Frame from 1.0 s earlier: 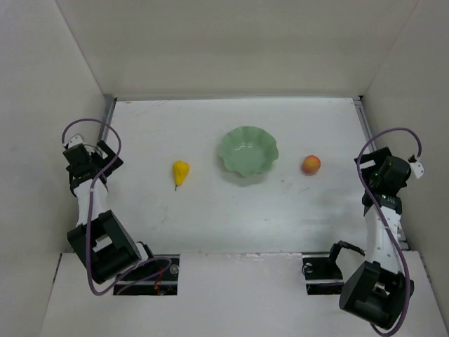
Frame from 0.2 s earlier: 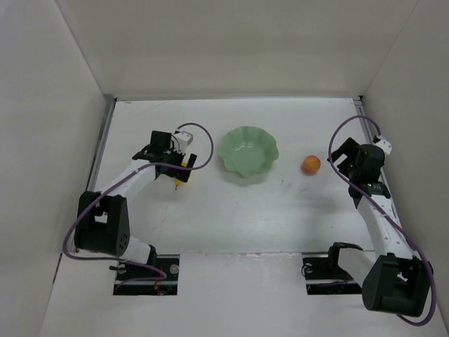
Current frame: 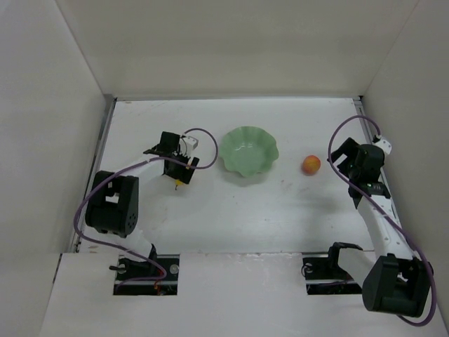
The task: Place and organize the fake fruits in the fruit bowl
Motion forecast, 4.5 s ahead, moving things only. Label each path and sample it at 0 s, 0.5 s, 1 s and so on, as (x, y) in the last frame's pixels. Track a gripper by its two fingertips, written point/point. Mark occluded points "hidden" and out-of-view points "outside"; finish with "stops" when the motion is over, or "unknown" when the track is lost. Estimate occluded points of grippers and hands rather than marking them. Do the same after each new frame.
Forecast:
yellow pear: (180, 172) (194, 148) hidden (251, 146) (246, 150) (246, 150) stops
orange-red peach: (311, 164) (311, 164) (311, 164) (311, 164) (307, 161) (288, 148) (266, 149) (254, 160) stops
robot's left gripper: (174, 172)/(189, 179) (193, 145)/(202, 152) (245, 137)/(252, 144) (239, 133)/(254, 150) (162, 128)/(185, 135) (137, 137)/(161, 140) (140, 139)/(164, 142) (134, 139)/(159, 140) (123, 144)/(147, 139) (124, 145)/(148, 140)
robot's right gripper: (333, 153)/(353, 168) (330, 154)/(349, 168) (326, 154)/(344, 169) (307, 161)/(326, 173) (304, 160)/(315, 166) (271, 129)/(286, 132) (250, 137)/(271, 138) (289, 115)/(312, 122) (355, 149)/(369, 169) (354, 146)/(368, 166)

